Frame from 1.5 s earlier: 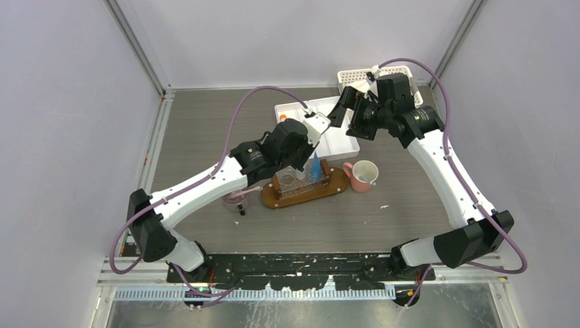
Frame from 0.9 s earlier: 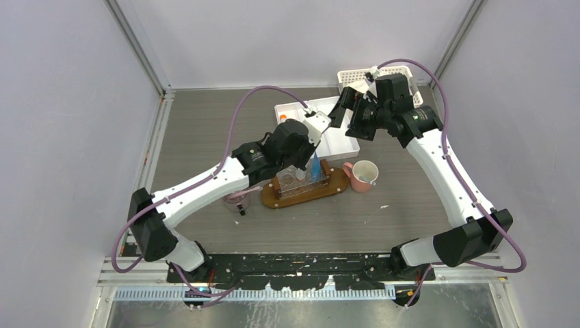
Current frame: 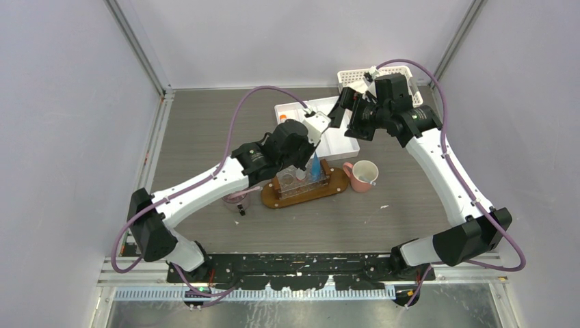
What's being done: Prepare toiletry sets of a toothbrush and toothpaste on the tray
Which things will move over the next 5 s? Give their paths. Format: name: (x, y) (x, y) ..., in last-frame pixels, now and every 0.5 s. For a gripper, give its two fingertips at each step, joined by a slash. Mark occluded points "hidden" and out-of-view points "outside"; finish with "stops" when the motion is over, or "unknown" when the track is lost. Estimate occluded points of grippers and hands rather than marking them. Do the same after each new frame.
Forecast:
robot's left gripper: (310, 151)/(310, 152) (308, 150)/(309, 151) (308, 153)/(308, 153) (307, 158)/(308, 158) (298, 156)/(308, 163) (282, 144)/(294, 150) (264, 146)/(284, 153) (261, 150)/(282, 157) (259, 152)/(280, 158) stops
robot's right gripper: (323, 123)/(345, 133) (323, 123)/(344, 132) (322, 123)/(344, 132) (321, 124)/(343, 133) (320, 124)/(341, 133) (307, 114)/(327, 122) (292, 120)/(307, 121) (287, 138)/(301, 137) (284, 141)/(299, 138) (283, 141)/(296, 139) (285, 139)/(300, 136)

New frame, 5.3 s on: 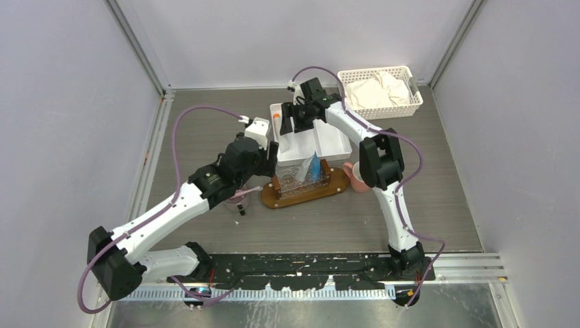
white toothpaste tube with orange cap: (281, 133) (281, 133) (281, 133) (281, 133) (281, 133) (281, 133) (281, 133) (282, 133) (290, 125) (309, 100) (317, 96)
robot's left gripper: (257, 153)/(276, 158) (254, 153)/(273, 158) (252, 154)/(271, 159) (254, 155)/(271, 160) (254, 155)/(272, 160) (253, 156)/(270, 160) (253, 156)/(270, 160) (254, 156)/(270, 160) (256, 156)/(272, 160) (259, 152)/(276, 158) (284, 140)/(300, 157)
robot's right gripper: (280, 134)/(293, 132) (276, 138)/(287, 136) (276, 137)/(286, 137) (277, 133)/(287, 134) (279, 131)/(289, 132) (277, 133)/(287, 132) (278, 133)/(288, 132) (281, 136)/(284, 136) (288, 132)/(290, 132) (305, 101)/(308, 102) (319, 97)/(321, 98)

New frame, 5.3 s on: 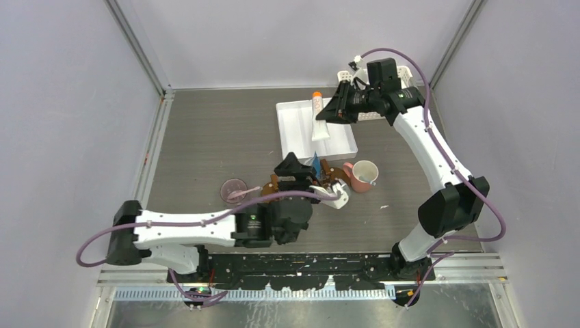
white toothpaste tube with orange cap: (319, 117) (297, 134) (297, 139) (290, 132) (279, 136) (278, 144) (277, 150) (276, 151) hidden (293, 146) (287, 168)
robot's left gripper: (293, 152)/(303, 167) (295, 147)/(304, 159) (270, 135)/(274, 138) (274, 144)/(281, 151) (272, 143)/(285, 159) (275, 147)/(285, 162) (283, 154)/(284, 156) (282, 154)/(283, 155) (279, 139)/(280, 141) (286, 125)/(288, 126) (288, 164)/(289, 165)
robot's right gripper: (317, 118)/(319, 120) (296, 137)/(299, 138) (299, 146)/(301, 147) (287, 134)/(289, 135) (276, 137)/(279, 139) (276, 145)/(279, 147) (277, 152)/(280, 154) (275, 152)/(280, 157) (270, 137)/(285, 150) (324, 110)/(346, 119) (343, 142)/(369, 147)

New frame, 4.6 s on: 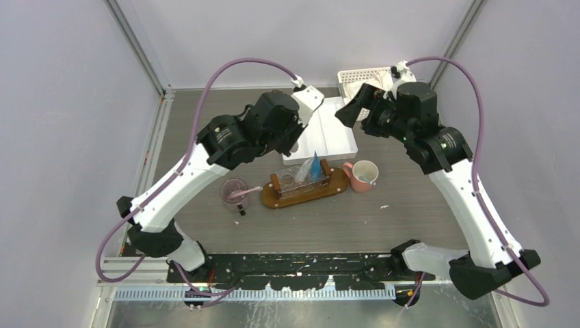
white toothpaste tube with orange cap: (293, 146) (285, 177) (284, 177) (285, 175) stops
robot's left gripper: (293, 134)/(295, 136) (286, 168)/(287, 170) (289, 165)/(291, 166) (287, 161)/(288, 162) (288, 165)/(290, 166) (289, 168)/(291, 169) (288, 168)/(293, 171) (286, 164)/(295, 169) (284, 160)/(296, 166) (277, 154)/(290, 160) (272, 156)/(284, 162)
robot's right gripper: (337, 113)/(362, 120) (344, 144)/(370, 149) (345, 147)/(371, 151) (344, 150)/(370, 154) (344, 153)/(370, 157) (342, 155)/(368, 158) (340, 155)/(365, 158) (335, 156)/(348, 158) (311, 156)/(322, 156) (307, 164)/(319, 163) (304, 163)/(312, 162)

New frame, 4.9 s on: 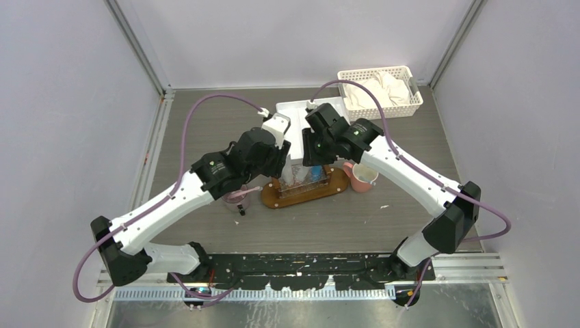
robot's left gripper: (272, 156)/(284, 161) (271, 157)/(283, 163) (270, 158)/(281, 163) (269, 157)/(280, 162) (268, 157)/(279, 162) (266, 158)/(277, 163) (266, 159)/(276, 164) (265, 159)/(276, 164) (248, 155)/(266, 160) (256, 145)/(270, 146) (265, 158)/(277, 157)
robot's right gripper: (304, 163)/(313, 162) (306, 162)/(309, 161) (301, 164)/(302, 164) (293, 167)/(300, 165) (299, 156)/(311, 154) (301, 157)/(309, 155) (302, 157)/(304, 157) (301, 162)/(307, 161) (341, 139)/(348, 140) (328, 144)/(333, 145) (323, 155)/(327, 155)

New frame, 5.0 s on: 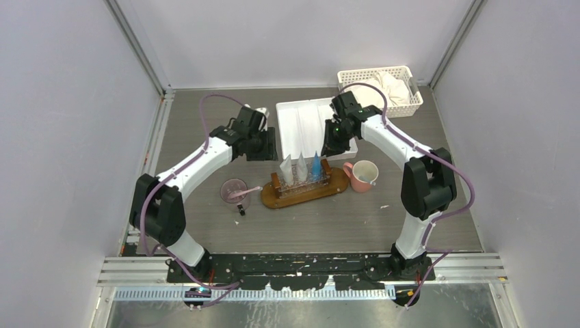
robot's left gripper: (265, 159)/(277, 158) (268, 167)/(280, 166) (272, 172)/(283, 171) (264, 157)/(276, 156) (267, 175)/(279, 178) (280, 238)/(296, 247) (293, 230)/(317, 240) (288, 222)/(313, 230) (277, 216)/(301, 221) (272, 209)/(296, 212) (272, 204)/(296, 207)
robot's right gripper: (322, 155)/(326, 155) (321, 161)/(324, 161) (321, 161)/(325, 161) (340, 145)/(346, 146) (378, 146)/(385, 150) (382, 143)/(388, 147) (377, 143)/(383, 147) (373, 145)/(379, 149) (370, 146)/(376, 150) stops

